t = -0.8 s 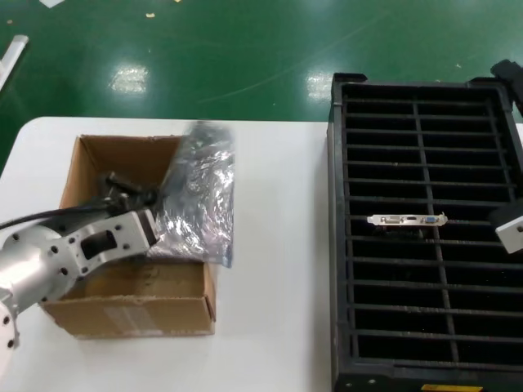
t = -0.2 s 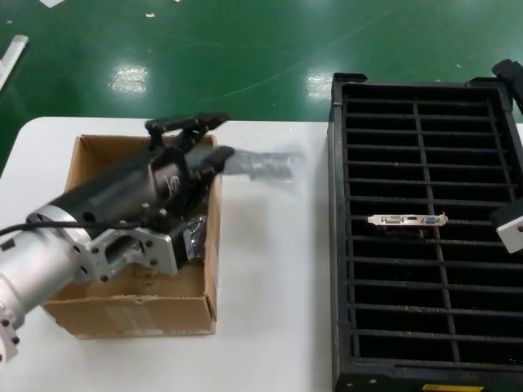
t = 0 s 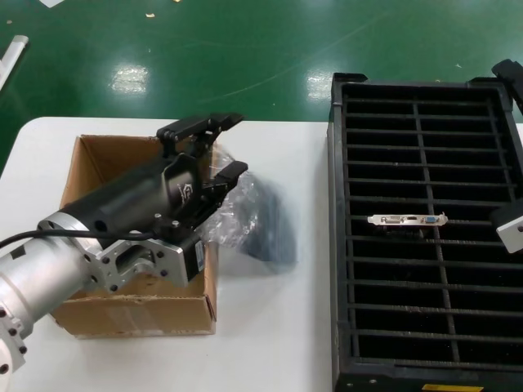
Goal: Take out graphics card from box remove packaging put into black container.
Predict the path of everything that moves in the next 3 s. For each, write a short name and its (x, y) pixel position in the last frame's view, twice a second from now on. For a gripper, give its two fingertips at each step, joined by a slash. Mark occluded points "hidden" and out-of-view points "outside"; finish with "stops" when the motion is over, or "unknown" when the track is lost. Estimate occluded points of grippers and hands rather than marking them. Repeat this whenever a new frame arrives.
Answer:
silver anti-static bag: (244, 210) (239, 199) stops
robot's left gripper: (241, 118)/(245, 151) (160, 30)/(143, 89) (131, 29)/(127, 111) (105, 54)/(143, 146) (83, 94)/(153, 173) (68, 148)/(156, 200) (64, 213)/(154, 232)
robot's right gripper: outside/(496, 80) outside/(496, 80) (483, 181)/(472, 106) (433, 213)/(453, 134) (407, 227)/(460, 154) (411, 233)/(490, 180) (440, 246)/outside

